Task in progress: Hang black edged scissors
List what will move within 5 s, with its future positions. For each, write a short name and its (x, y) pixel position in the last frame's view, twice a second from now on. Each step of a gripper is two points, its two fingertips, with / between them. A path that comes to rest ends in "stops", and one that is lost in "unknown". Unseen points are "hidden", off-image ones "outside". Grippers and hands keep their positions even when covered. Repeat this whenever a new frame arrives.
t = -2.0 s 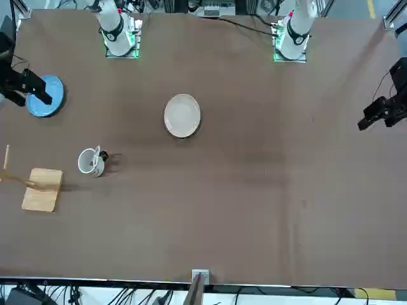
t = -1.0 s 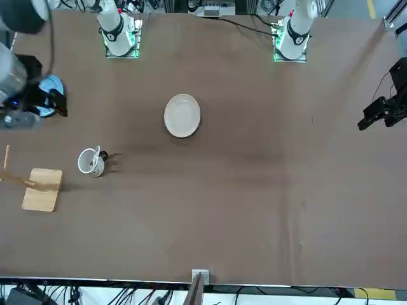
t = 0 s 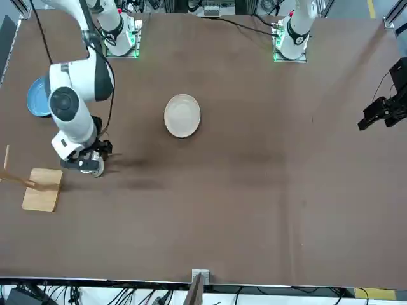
white-handled scissors with black blades: (95, 158) (95, 158) (95, 158) (95, 159) (97, 160) (97, 159) (87, 157) (64, 147) (41, 154) (19, 160) (11, 167)
left gripper: (108, 155)/(93, 155) (108, 158)/(93, 158) (103, 158)/(92, 158) (99, 158)/(94, 158) (100, 158)/(95, 158) (99, 157)/(94, 157) (88, 154)/(84, 154) (67, 146)/(64, 149) (43, 152)/(40, 155) (18, 158)/(15, 161) (4, 163)/(2, 165)

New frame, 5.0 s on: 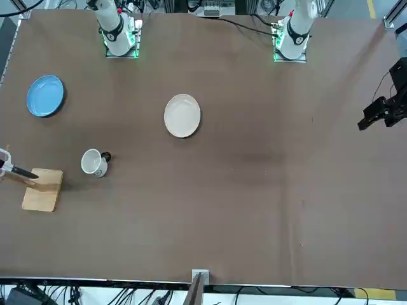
left gripper: (4, 163)/(2, 165) (7, 163)/(4, 165) (6, 162)/(4, 164) (6, 161)/(3, 164) (5, 160)/(3, 163) (4, 161)/(2, 163) (2, 165)/(0, 167) (5, 165)/(2, 167) (14, 149)/(1, 154) (29, 133)/(8, 136) (45, 119)/(19, 119)

